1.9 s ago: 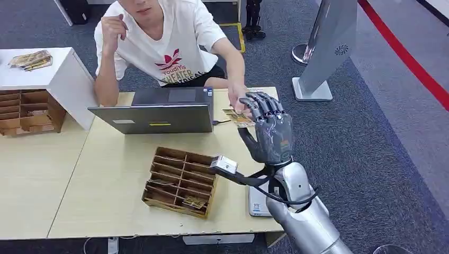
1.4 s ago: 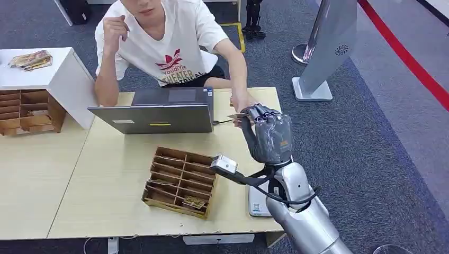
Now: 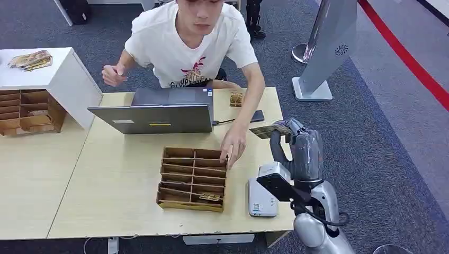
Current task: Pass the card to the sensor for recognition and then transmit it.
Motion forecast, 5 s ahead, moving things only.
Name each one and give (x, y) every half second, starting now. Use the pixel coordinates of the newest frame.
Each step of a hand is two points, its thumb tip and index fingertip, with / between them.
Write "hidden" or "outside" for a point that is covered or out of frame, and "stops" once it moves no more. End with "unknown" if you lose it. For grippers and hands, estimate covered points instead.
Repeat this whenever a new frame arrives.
yellow printed card: (269, 131) (275, 167) (276, 181) (269, 177) (267, 179) stops
yellow printed card: (236, 99) (236, 99) (236, 99) (236, 90) (231, 114) (225, 147) (220, 173) stops
robot hand: (276, 132)/(275, 123) (279, 169)/(278, 161) (280, 182)/(279, 174) (272, 178)/(270, 170) (270, 180)/(268, 172) (269, 183)/(266, 175) stops
human hand on the left: (126, 78)/(118, 79) (114, 94)/(110, 98) (116, 101)/(112, 105) (118, 102)/(113, 106) (118, 102)/(113, 106) (118, 102)/(113, 106) (118, 101)/(113, 105) (141, 20)/(144, 29) (133, 9)/(134, 11) (136, 18)/(134, 16) (139, 26)/(134, 20)
human hand on the right: (222, 159)/(229, 168) (226, 163)/(233, 171) (235, 108)/(241, 115) (233, 89)/(237, 91) (230, 98)/(233, 101) (227, 114)/(230, 119) (229, 98)/(234, 104) (211, 82)/(217, 83) (205, 86)/(213, 88) stops

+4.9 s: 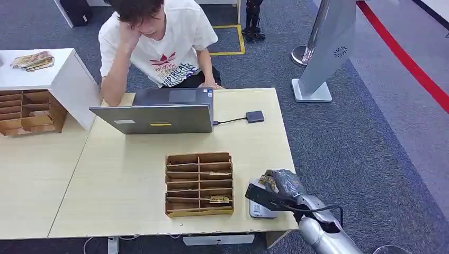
yellow printed card: (269, 182) (269, 182) (269, 182) (269, 182) (269, 182) (269, 180) (269, 178) (272, 167) (278, 151) (271, 127) (254, 100)
robot hand: (269, 184)/(266, 174) (269, 184)/(266, 174) (269, 184)/(266, 174) (269, 184)/(266, 174) (269, 184)/(266, 174) (270, 181)/(266, 173) (271, 178)/(267, 171) (274, 168)/(274, 160) (282, 152)/(283, 144) (278, 128)/(277, 119) (260, 101)/(259, 92)
human hand on the left: (139, 26)/(134, 20) (139, 26)/(134, 20) (139, 26)/(134, 20) (139, 26)/(134, 20) (139, 26)/(134, 20) (138, 26)/(133, 20) (138, 26)/(133, 20) (137, 25)/(132, 19) (136, 24)/(131, 17) (130, 22)/(125, 15) (126, 21)/(119, 14)
human hand on the right: (206, 87)/(215, 89) (206, 87)/(215, 89) (206, 87)/(215, 89) (206, 87)/(215, 89) (206, 87)/(215, 89) (206, 87)/(215, 89) (206, 87)/(215, 89) (206, 87)/(214, 89) (205, 85)/(214, 88) (206, 72)/(215, 77) (205, 67)/(219, 79)

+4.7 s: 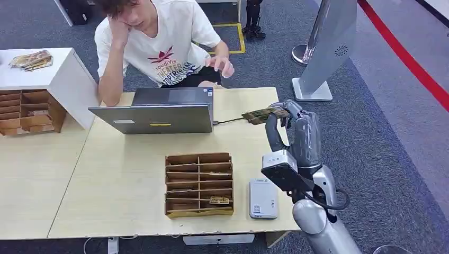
yellow printed card: (265, 115) (246, 91) hidden hidden hidden (230, 100) stops
robot hand: (272, 116)/(272, 107) (252, 91)/(251, 81) (227, 78)/(225, 59) (211, 85)/(207, 50) (205, 91)/(212, 45) (225, 110)/(230, 52) (239, 150)/(239, 86) (205, 189)/(215, 130) (202, 191)/(206, 164) (212, 182)/(211, 162) (215, 181)/(215, 152)
human hand on the right: (207, 64)/(216, 69) (204, 69)/(220, 85) (211, 65)/(222, 76) (214, 66)/(223, 73) (220, 82)/(228, 85) (227, 102)/(232, 101) (228, 107)/(233, 106) (227, 107)/(233, 106) (226, 106)/(232, 106) stops

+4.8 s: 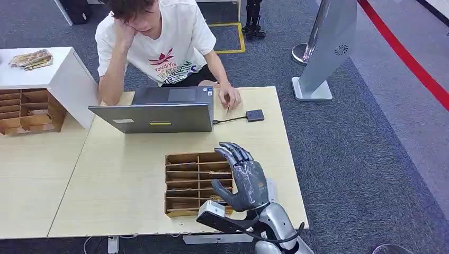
robot hand: (214, 182)/(215, 149) (216, 179)/(215, 155) (218, 178)/(217, 162) (222, 176)/(219, 161) (225, 173)/(223, 160) (224, 171)/(222, 161) (222, 166)/(220, 151) (218, 168)/(217, 154) (216, 175)/(214, 159) (214, 178)/(212, 163) (215, 178)/(213, 165)
human hand on the right: (225, 105)/(230, 107) (227, 100)/(233, 100) (228, 95)/(234, 95) (228, 98)/(234, 97) (225, 101)/(232, 103) (222, 99)/(231, 107) (224, 100)/(232, 102) (223, 96)/(230, 103) (224, 99)/(231, 102) (227, 98)/(233, 98) (227, 95)/(233, 94)

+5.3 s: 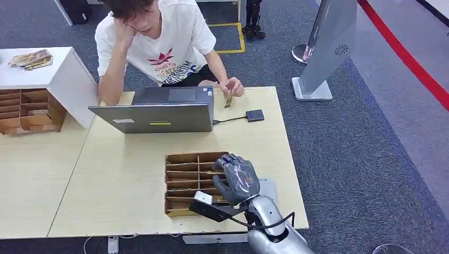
yellow printed card: (220, 173) (220, 174) (220, 174) (220, 167) (224, 146) (244, 135) (242, 125) (231, 107) (217, 84) (212, 81) (211, 84)
robot hand: (215, 178)/(214, 166) (216, 177)/(215, 168) (217, 176)/(216, 169) (219, 171)/(218, 165) (232, 156)/(230, 151) (256, 148)/(254, 143) (255, 137)/(254, 132) (242, 115)/(241, 109) (224, 88)/(223, 81) (216, 82)/(215, 75) (215, 86)/(213, 79)
human hand on the right: (227, 94)/(232, 93) (228, 99)/(233, 97) (228, 103)/(234, 101) (225, 103)/(232, 104) (224, 102)/(232, 104) (224, 101)/(232, 103) (224, 100)/(232, 103) (224, 100)/(232, 103) (224, 96)/(231, 99) (221, 89)/(228, 92) (215, 82)/(222, 86)

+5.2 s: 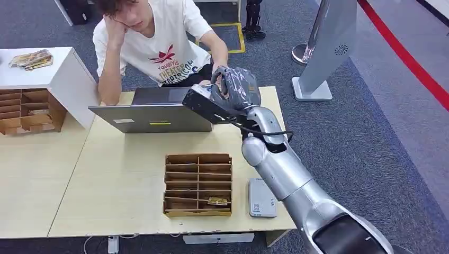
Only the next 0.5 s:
robot's right hand: (227, 86) (221, 73)

